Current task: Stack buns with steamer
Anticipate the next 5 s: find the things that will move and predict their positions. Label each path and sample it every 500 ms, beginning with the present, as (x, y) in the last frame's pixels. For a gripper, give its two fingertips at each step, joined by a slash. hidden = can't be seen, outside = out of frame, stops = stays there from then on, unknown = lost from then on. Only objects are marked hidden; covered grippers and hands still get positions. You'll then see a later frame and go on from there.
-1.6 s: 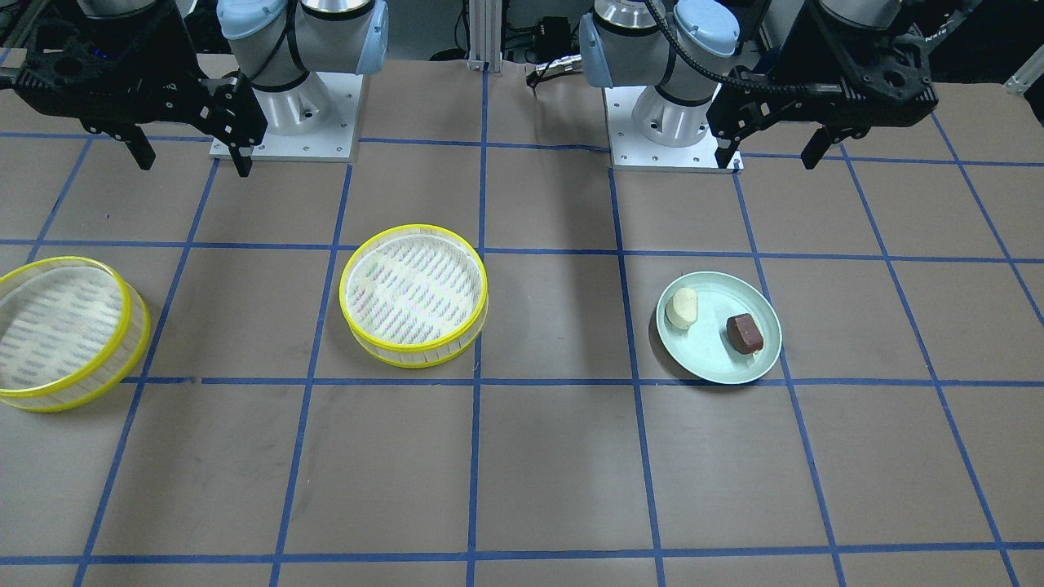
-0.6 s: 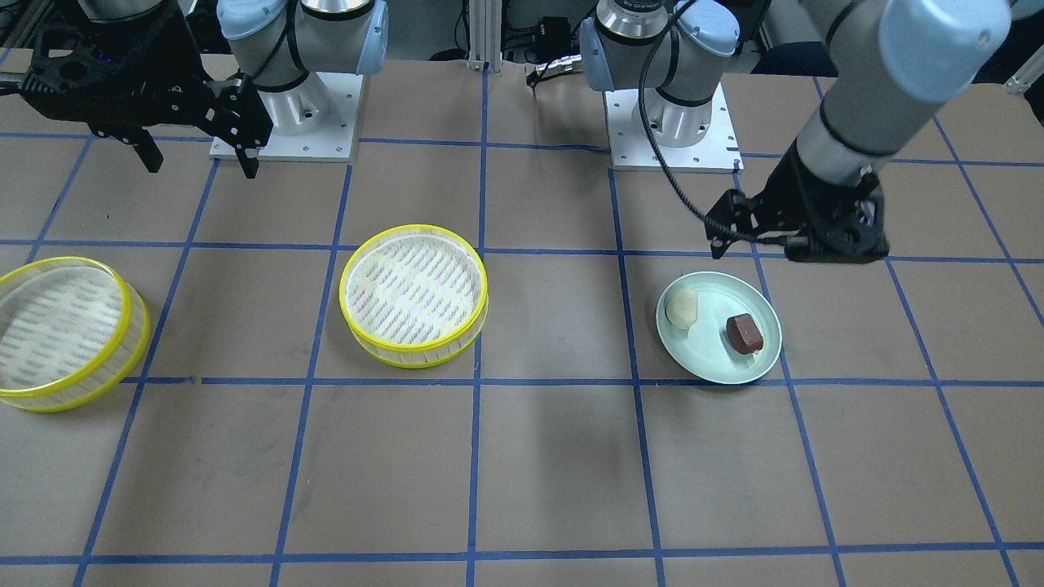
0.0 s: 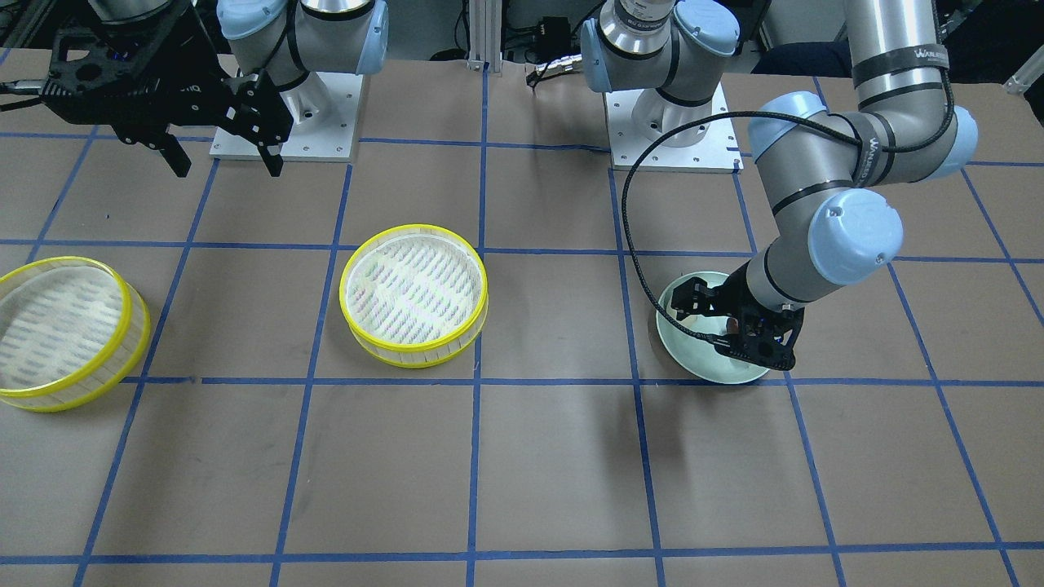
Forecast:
white bun: hidden hidden hidden (675, 303) (660, 292) (646, 281) (515, 265) (404, 253) (406, 258) hidden hidden
yellow-rimmed steamer tray: (64, 333) (64, 333) (64, 333) (64, 333) (64, 333) (64, 333) (64, 333) (64, 333) (61, 328) (54, 316) (126, 302)
robot's left gripper: (737, 329)/(681, 314) (726, 318)/(681, 299) (705, 322)/(664, 304) (702, 319)/(682, 311) (703, 316)/(701, 315) (668, 286)/(668, 285) (497, 254)/(496, 254) (417, 253)/(416, 253) (425, 264)/(424, 264) (446, 275)/(445, 275) (477, 288)/(437, 283)
robot's right gripper: (275, 171)/(191, 172) (275, 176)/(191, 177) (273, 185)/(190, 182) (272, 195)/(193, 188) (278, 207)/(203, 205) (202, 234)/(130, 231) (76, 270)/(8, 269) (16, 303)/outside outside outside outside

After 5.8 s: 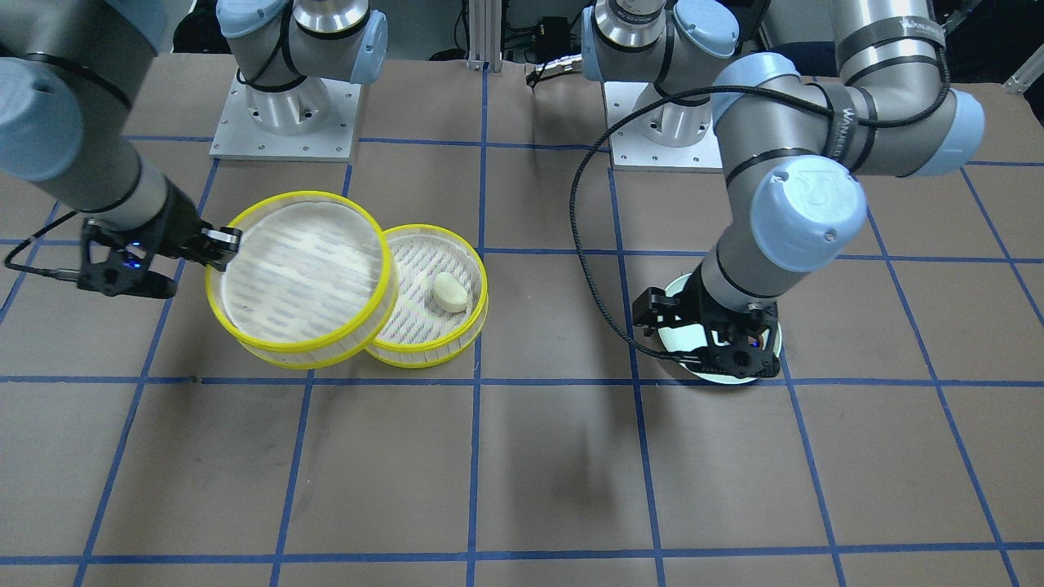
brown bun: hidden (744, 333) (743, 332) (742, 332) (741, 331) (742, 337) hidden hidden hidden (432, 258) (406, 267)
yellow-rimmed steamer tray: (302, 279) (373, 279) (404, 277) stops
robot's left gripper: (709, 335)/(643, 330) (762, 331)/(703, 328) (774, 323)/(720, 325) (772, 333)/(727, 339) (758, 342)/(727, 347) (748, 350)/(739, 352) (723, 340)/(714, 340) (595, 297)/(586, 297) (460, 257)/(451, 257) (445, 252)/(430, 251) (472, 252)/(412, 247)
robot's right gripper: (218, 263)/(212, 262) (316, 266)/(310, 265) (333, 262)/(327, 261) (335, 259)/(329, 259) (337, 260)/(331, 260) (337, 258)/(332, 257) (349, 258)/(319, 255) (336, 236)/(263, 228) (301, 153)/(214, 143) (296, 131)/(206, 123) (298, 140)/(209, 134)

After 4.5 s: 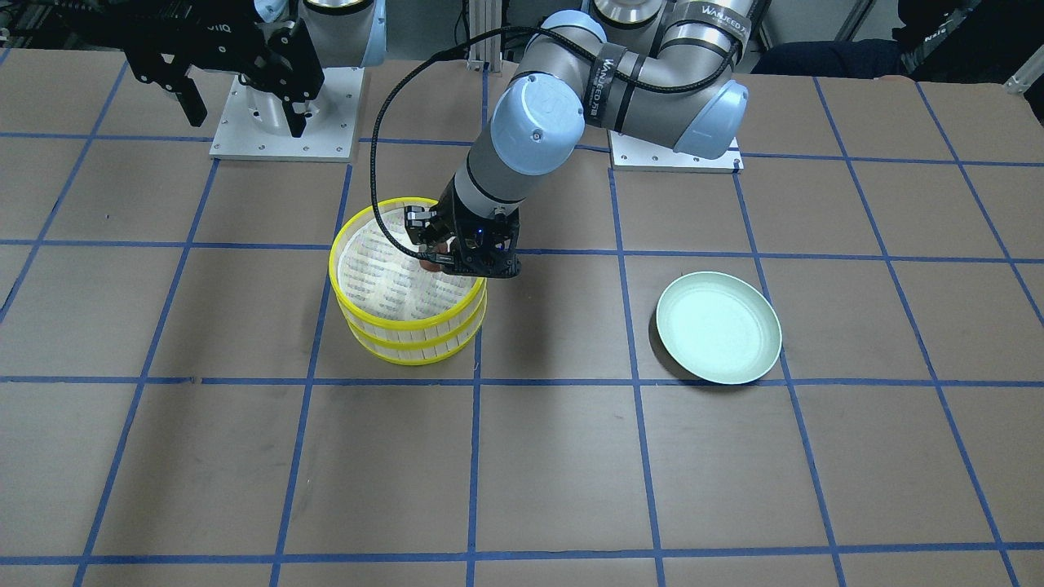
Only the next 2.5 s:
brown bun: (432, 258) (405, 267) (377, 276) stops
robot's left gripper: (446, 252)/(428, 250) (474, 252)/(413, 248) (595, 276)/(524, 272) (744, 240)/(660, 237) (795, 217)/(712, 219) (807, 214)/(724, 216)

